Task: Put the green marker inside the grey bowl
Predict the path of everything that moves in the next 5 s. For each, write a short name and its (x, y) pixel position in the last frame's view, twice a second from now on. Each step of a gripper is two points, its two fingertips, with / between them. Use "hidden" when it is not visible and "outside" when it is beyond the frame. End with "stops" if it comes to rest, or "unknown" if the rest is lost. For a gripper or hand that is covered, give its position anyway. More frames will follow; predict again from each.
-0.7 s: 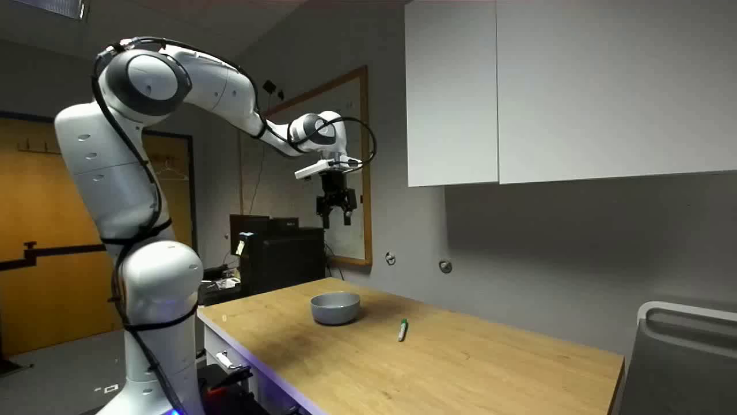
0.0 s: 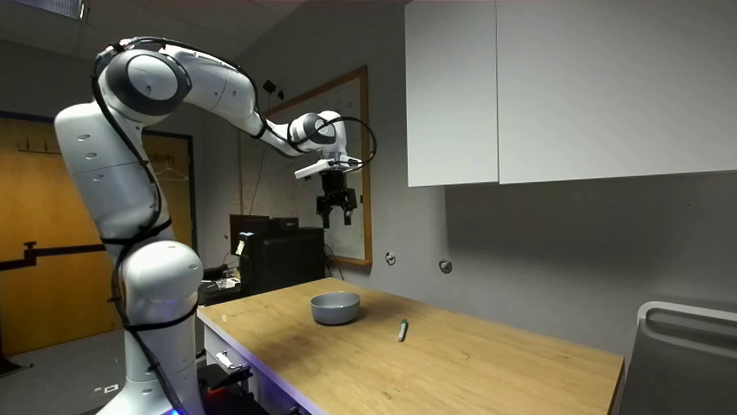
green marker: (403, 330) (403, 330) (403, 330) (403, 330) (403, 330) (403, 330) (403, 330) (403, 330) (403, 330) (405, 322) (408, 296)
gripper: (348, 223)/(328, 227) (348, 223)/(328, 227) (351, 228)/(331, 230) (378, 247)/(355, 247) (403, 272)/(377, 266) (411, 288)/(388, 279) (412, 313)/(389, 302) (404, 335)/(380, 325) (403, 339)/(387, 333) (401, 334)/(397, 332) (406, 302)/(402, 301)

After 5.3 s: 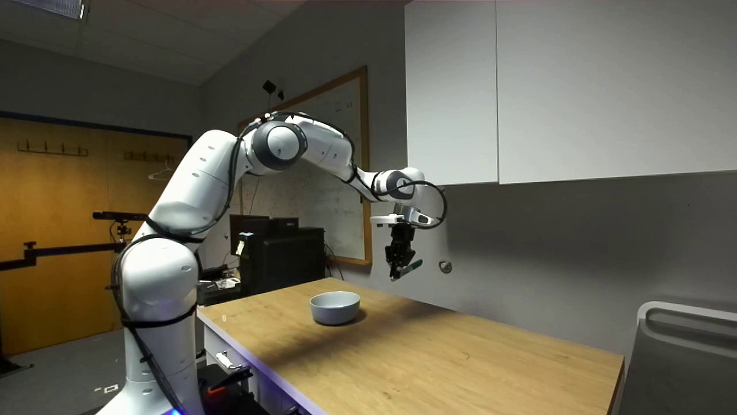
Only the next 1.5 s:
green marker: (407, 270) (381, 274) (353, 291) (335, 303)
gripper: (397, 277)/(394, 277) (368, 281)/(367, 280) (336, 298)/(335, 297) (320, 314)/(317, 312)

